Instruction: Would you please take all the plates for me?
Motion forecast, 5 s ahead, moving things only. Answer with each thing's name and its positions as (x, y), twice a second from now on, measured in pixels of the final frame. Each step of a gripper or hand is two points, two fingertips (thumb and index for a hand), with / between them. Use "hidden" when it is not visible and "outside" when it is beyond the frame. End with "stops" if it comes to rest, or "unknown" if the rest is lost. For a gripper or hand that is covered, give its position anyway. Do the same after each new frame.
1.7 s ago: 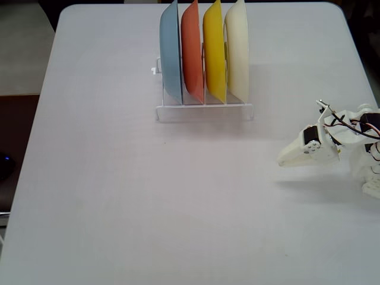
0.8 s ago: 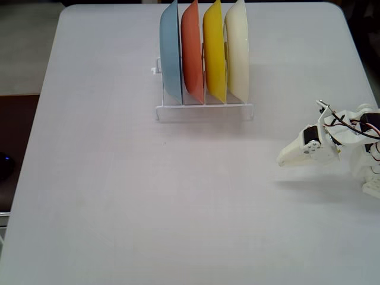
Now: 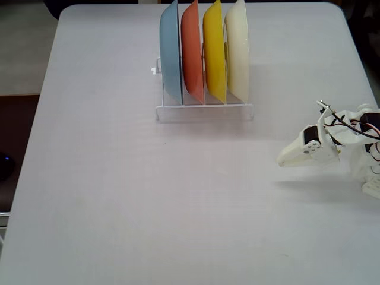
cream plate: (237, 51) (237, 51) (237, 51) (237, 51) (237, 51) (241, 47) (251, 35) (270, 18) (280, 32) (241, 79) (189, 98)
gripper: (278, 158)/(278, 158) (278, 108)/(278, 108) (286, 62)/(285, 61) (270, 36)/(255, 28) (254, 28)/(237, 20) (238, 29)/(233, 26) outside outside outside (268, 25)/(268, 24) (211, 37)/(211, 36)

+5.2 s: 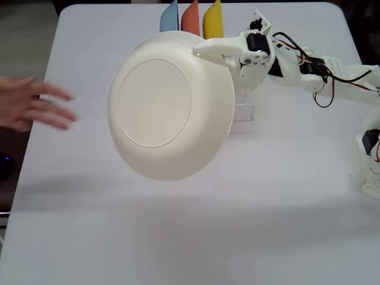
cream plate: (172, 105) (161, 98) (156, 86) (81, 107) hidden hidden hidden hidden hidden hidden hidden
yellow plate: (215, 52) (215, 52) (215, 52) (215, 52) (215, 52) (215, 52) (217, 50) (220, 49) (222, 47) (225, 63) (228, 80)
human hand: (34, 80)/(73, 98) (103, 75)/(118, 77) (99, 63)/(114, 68) (32, 68)/(44, 81) outside outside outside outside outside outside outside
gripper: (200, 44)/(200, 44) (197, 40)/(197, 40) (191, 49)/(197, 24) (226, 17)/(231, 0) (247, 20)/(246, 18) (236, 19)/(223, 12) (229, 27)/(213, 19) (218, 27)/(211, 23) (225, 12)/(224, 12) outside outside

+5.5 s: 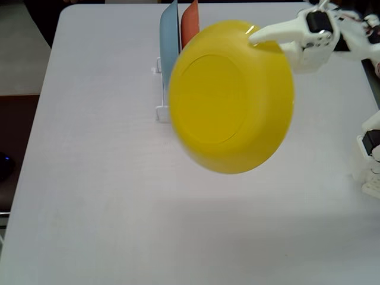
yellow plate: (232, 96) (207, 99) (182, 102) (157, 105) (151, 97) hidden hidden hidden hidden hidden hidden
red plate: (192, 52) (192, 52) (192, 52) (192, 52) (192, 52) (192, 52) (192, 52) (192, 52) (195, 47) (198, 42) (213, 20)
human hand: outside outside outside (106, 71)/(118, 80) (102, 62)/(113, 74) outside outside outside outside outside outside
gripper: (252, 37)/(252, 37) (215, 42)/(215, 41) (190, 53)/(191, 52) (188, 49)/(189, 48) (187, 40)/(195, 25) (188, 42)/(192, 29) (213, 14)/(213, 13) (206, 21)/(197, 11) (197, 24)/(188, 14) (197, 11)/(197, 11) outside

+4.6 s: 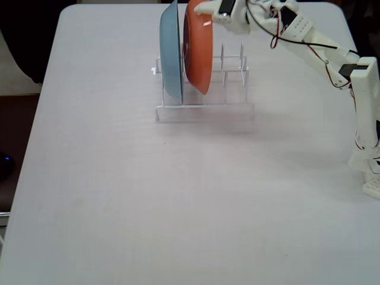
red plate: (198, 41) (219, 18) (224, 36) (191, 92) (150, 109) (141, 109) hidden hidden hidden hidden hidden
blue plate: (171, 52) (171, 52) (171, 52) (171, 52) (171, 52) (171, 52) (171, 52) (171, 52) (171, 52) (171, 52) (179, 43)
human hand: outside outside outside outside (17, 75)/(67, 96) (88, 68)/(102, 74) outside outside outside outside outside
gripper: (201, 5)/(201, 5) outside outside (224, 29)/(224, 28) (193, 45)/(193, 44) (184, 47)/(184, 46) (189, 31)/(198, 10) outside (195, 13)/(187, 1) (180, 28)/(170, 16) (177, 23)/(176, 21)

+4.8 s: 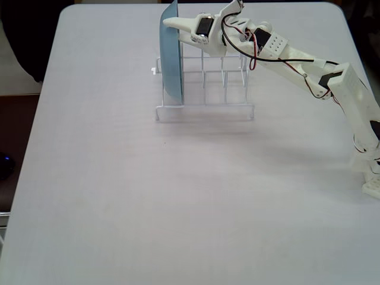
blue plate: (171, 52) (191, 29) (211, 6) (204, 25) (187, 60) (172, 78) (161, 75) (157, 70) (5, 8) hidden hidden
human hand: outside outside outside outside outside (90, 164)/(110, 142) (103, 129)/(113, 126) (99, 123)/(108, 120) outside outside outside
gripper: (176, 30)/(170, 20) (185, 17)/(184, 17) outside outside (241, 16)/(242, 15) (239, 15)/(240, 14) (229, 10)/(230, 9) (214, 9)/outside (223, 24)/outside (251, 77)/(253, 63) (266, 109)/(266, 109)

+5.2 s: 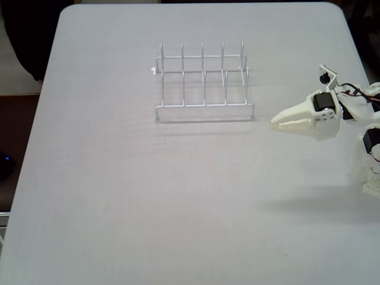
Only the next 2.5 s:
gripper: (271, 118)/(271, 118) (269, 137)/(269, 137) (271, 152)/(271, 152) (277, 159)/(277, 159) stops

